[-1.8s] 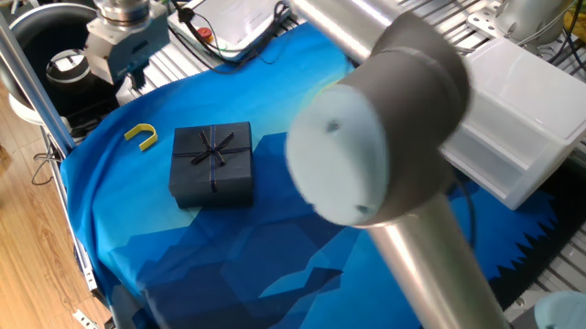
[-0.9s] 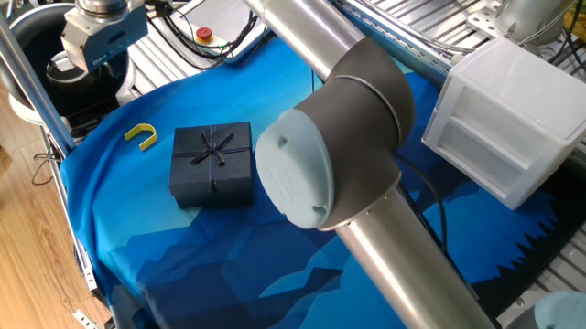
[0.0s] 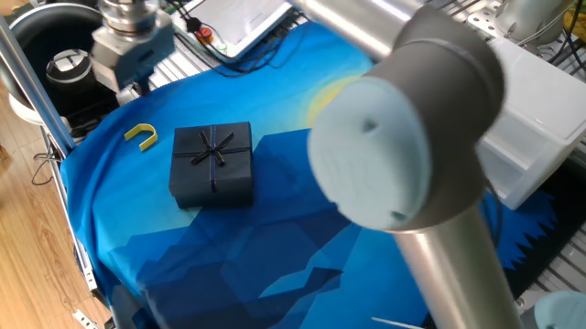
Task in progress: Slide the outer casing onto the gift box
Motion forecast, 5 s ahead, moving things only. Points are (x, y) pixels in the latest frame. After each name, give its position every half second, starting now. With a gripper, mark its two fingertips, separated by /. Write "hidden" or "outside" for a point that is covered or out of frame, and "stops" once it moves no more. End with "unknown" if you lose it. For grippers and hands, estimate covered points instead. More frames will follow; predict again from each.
gripper: (142, 93)/(145, 91) (158, 99)/(161, 97) (155, 96)/(158, 94) (154, 98)/(157, 96) (158, 100)/(161, 98) (176, 117)/(179, 115) (206, 145)/(209, 143) (239, 165)/(241, 163) (247, 172)/(249, 170) stops

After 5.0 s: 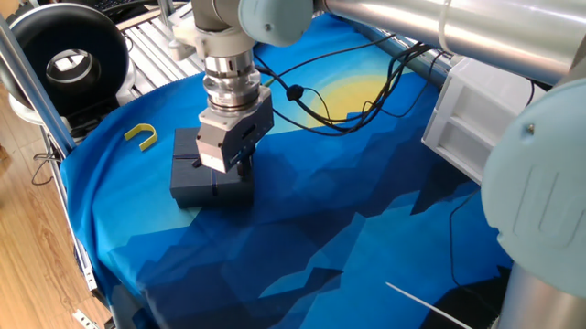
gripper: (243, 175)/(246, 173) (243, 174)/(245, 172) (240, 172)/(242, 170) (209, 149)/(211, 147) (175, 132)/(177, 130) (174, 133)/(176, 131) (178, 138)/(180, 136) (180, 140)/(182, 138) (178, 137)/(180, 135) (170, 123)/(172, 121) (189, 117)/(191, 114)

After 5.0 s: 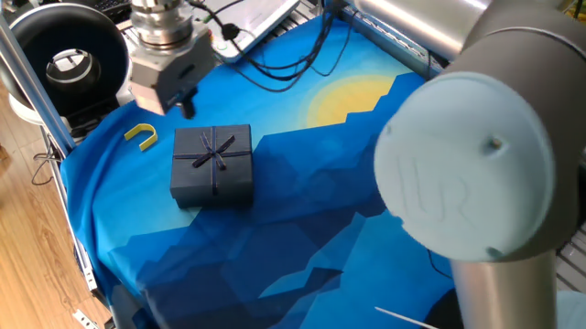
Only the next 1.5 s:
gripper: (191, 117)/(193, 114) (212, 112)/(214, 110) (235, 97)/(238, 95) (259, 83)/(261, 80)

